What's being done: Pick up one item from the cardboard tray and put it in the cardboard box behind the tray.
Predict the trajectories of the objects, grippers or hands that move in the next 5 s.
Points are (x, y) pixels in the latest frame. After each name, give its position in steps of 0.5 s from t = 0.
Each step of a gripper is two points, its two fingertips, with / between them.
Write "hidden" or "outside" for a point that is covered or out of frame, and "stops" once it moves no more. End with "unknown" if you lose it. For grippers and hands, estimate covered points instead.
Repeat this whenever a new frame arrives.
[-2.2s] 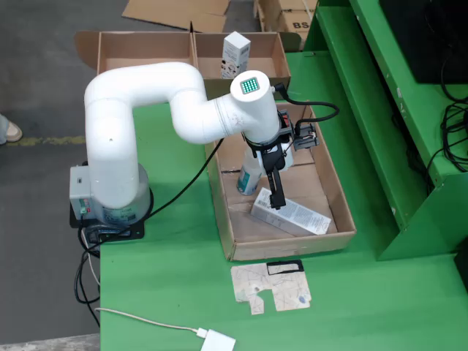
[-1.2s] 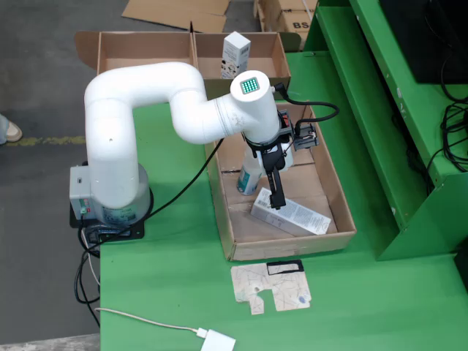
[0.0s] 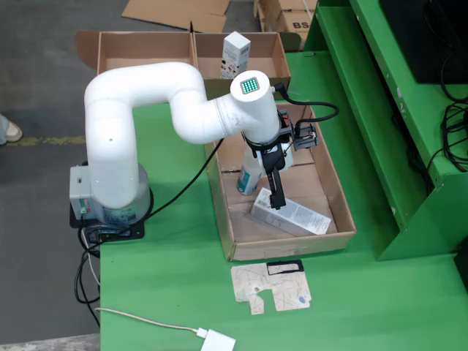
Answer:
black two-finger gripper: (276, 207)/(263, 152) (274, 206)/(262, 151) (273, 205)/(261, 151) (272, 205)/(260, 150) (272, 193)/(258, 139) (273, 182)/(257, 130) (272, 179)/(257, 128) (271, 175)/(256, 125) (269, 172)/(254, 122) (268, 170)/(253, 120) (266, 174)/(252, 124)

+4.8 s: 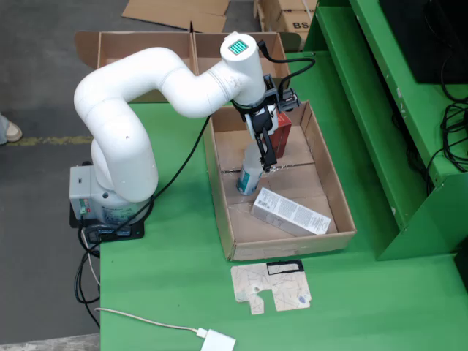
black two-finger gripper: (267, 170)/(252, 121) (264, 179)/(252, 129) (264, 182)/(253, 133) (264, 185)/(253, 136) (264, 187)/(254, 138) (263, 188)/(254, 139) (264, 190)/(255, 140) (269, 187)/(259, 138) (274, 184)/(263, 135) stops

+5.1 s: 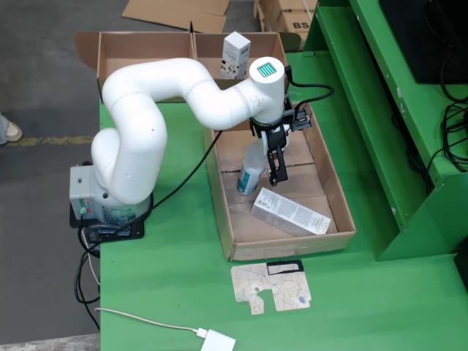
black two-finger gripper: (274, 184)/(264, 135) (273, 186)/(263, 137) (272, 187)/(263, 138) (271, 188)/(263, 139) (271, 188)/(263, 139) (268, 181)/(262, 149) (265, 172)/(262, 161) stops

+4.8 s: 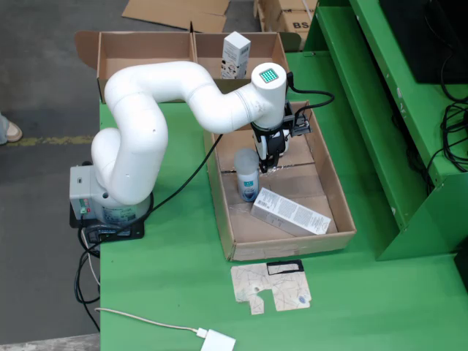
black two-finger gripper: (264, 170)/(263, 164) (264, 170)/(263, 164) (264, 170)/(263, 164) (266, 176)/(262, 156) (270, 186)/(262, 143) (271, 188)/(263, 139) (271, 188)/(263, 139) (271, 189)/(262, 140) stops

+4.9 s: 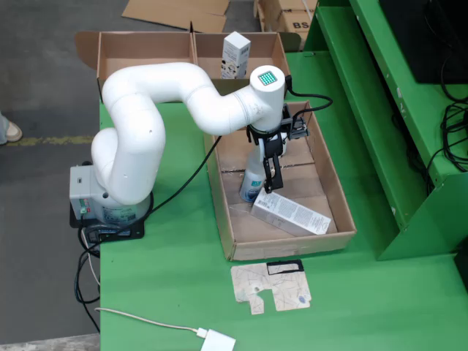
white bottle with teal label: (254, 175) (254, 175) (254, 175) (254, 175) (254, 175) (254, 174) (253, 173) (253, 171) (256, 165) stops
black two-finger gripper: (268, 192)/(260, 143) (268, 192)/(260, 143) (268, 192)/(260, 143) (267, 185)/(260, 151) (265, 181)/(260, 158) (265, 180)/(259, 158) (265, 178)/(259, 155) (264, 176)/(258, 153) (267, 170)/(260, 148) (267, 167)/(260, 144) (266, 167)/(260, 143)

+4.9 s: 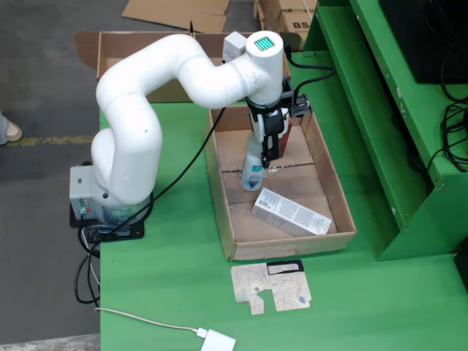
white bottle with teal label: (254, 162) (254, 165) (268, 150) (297, 115) (313, 90) (319, 80) (321, 79) (319, 77) (303, 72) (289, 72) (274, 66)
black two-finger gripper: (266, 166)/(260, 143) (266, 169)/(261, 145) (279, 153)/(271, 131) (304, 118)/(293, 98) (315, 93)/(307, 75) (319, 84)/(312, 67) (322, 83)/(315, 65) (320, 80)/(312, 62) (305, 75)/(297, 57) (291, 73)/(284, 56) (278, 65)/(268, 48)

